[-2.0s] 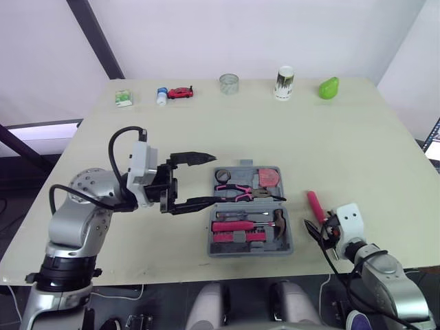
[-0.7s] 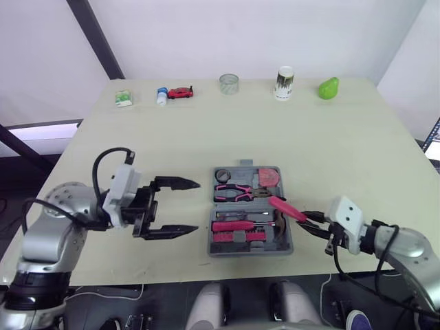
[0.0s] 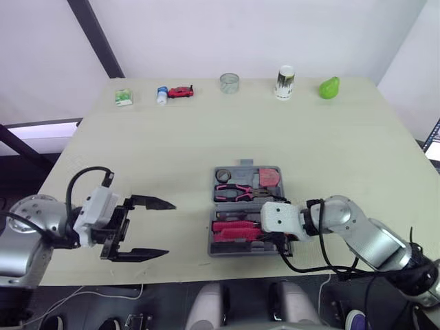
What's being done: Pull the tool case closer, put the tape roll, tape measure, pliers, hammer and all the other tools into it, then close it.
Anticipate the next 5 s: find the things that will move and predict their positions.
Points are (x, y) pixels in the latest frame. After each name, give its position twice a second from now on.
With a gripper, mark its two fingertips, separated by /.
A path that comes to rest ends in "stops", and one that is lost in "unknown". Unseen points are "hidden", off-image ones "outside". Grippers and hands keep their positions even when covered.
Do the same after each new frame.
pink-handled bit screwdriver: (253, 234) (253, 240) (249, 244) stops
left gripper: (176, 208)/(169, 252) (173, 216)/(164, 261) (173, 219)/(163, 264) (174, 218)/(164, 263) (174, 214)/(166, 259) (175, 210)/(166, 255) (177, 210)/(171, 254) (173, 192)/(179, 215) (195, 204)/(195, 206) (203, 205)/(204, 207) (212, 205)/(212, 207)
right gripper: (256, 238)/(258, 232) (250, 243)/(251, 237) (242, 247)/(242, 241) (240, 249)/(240, 242) (238, 248)/(239, 242) (236, 243)/(236, 240) (238, 241)/(238, 239) (287, 200)/(287, 198) (287, 206)/(287, 204) (283, 206)/(283, 204) (279, 205)/(279, 203)

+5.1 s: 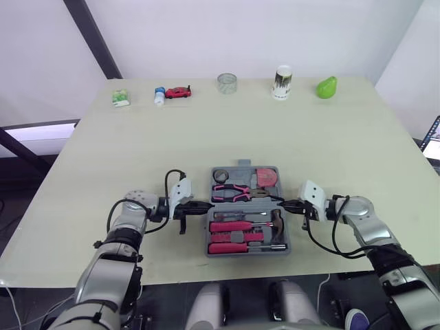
pink-handled bit screwdriver: (248, 247) (250, 258) (249, 264) (248, 267) (247, 268) (249, 266) (250, 264) (247, 263) stops
grey tool case: (250, 210) (251, 219) (250, 224) (249, 226) (249, 227) (250, 224) (250, 223) (248, 223) stops
black tape roll: (222, 176) (222, 182) (222, 185) (223, 186) (222, 186) (220, 185) (219, 184) (219, 186) (219, 186) (218, 186) (215, 185)
pink tape measure: (268, 177) (270, 184) (271, 187) (271, 189) (271, 189) (269, 186) (267, 184) (267, 186) stops
pink and black pliers: (243, 193) (243, 201) (243, 205) (243, 207) (242, 207) (241, 205) (241, 204) (240, 204) stops
pink-handled hammer: (249, 225) (250, 235) (250, 240) (249, 243) (248, 243) (249, 241) (250, 239) (247, 239) stops
clear tester screwdriver: (241, 214) (242, 223) (242, 228) (241, 230) (241, 231) (241, 229) (241, 228) (240, 227) stops
left gripper: (214, 205)/(214, 207) (215, 213)/(215, 215) (215, 217)/(215, 219) (215, 219)/(215, 221) (214, 219)/(214, 221) (214, 219)/(214, 221) (214, 219)/(214, 221) (208, 213)/(208, 215) (226, 224)/(226, 227) (225, 250)/(225, 253) (226, 255)/(226, 258)
right gripper: (278, 205)/(278, 203) (280, 213)/(280, 211) (281, 218)/(281, 216) (281, 221)/(281, 219) (281, 221)/(281, 219) (280, 218)/(280, 216) (279, 216)/(279, 214) (278, 216)/(278, 214) (290, 202)/(294, 194) (279, 192)/(280, 188) (265, 187)/(265, 185)

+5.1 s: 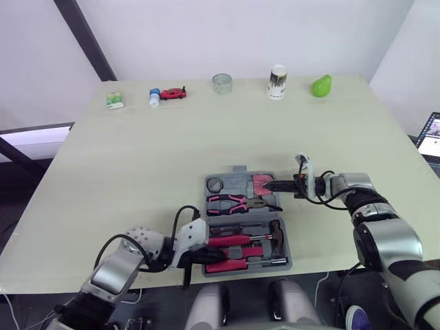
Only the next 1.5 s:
grey tool case: (245, 223) (247, 231) (249, 239) (250, 246)
left gripper: (226, 255)/(226, 258) (198, 240)/(201, 248) (170, 225)/(177, 238) (142, 210)/(152, 228)
right gripper: (263, 186)/(263, 185) (279, 201)/(282, 192) (296, 217)/(302, 199) (313, 232)/(322, 206)

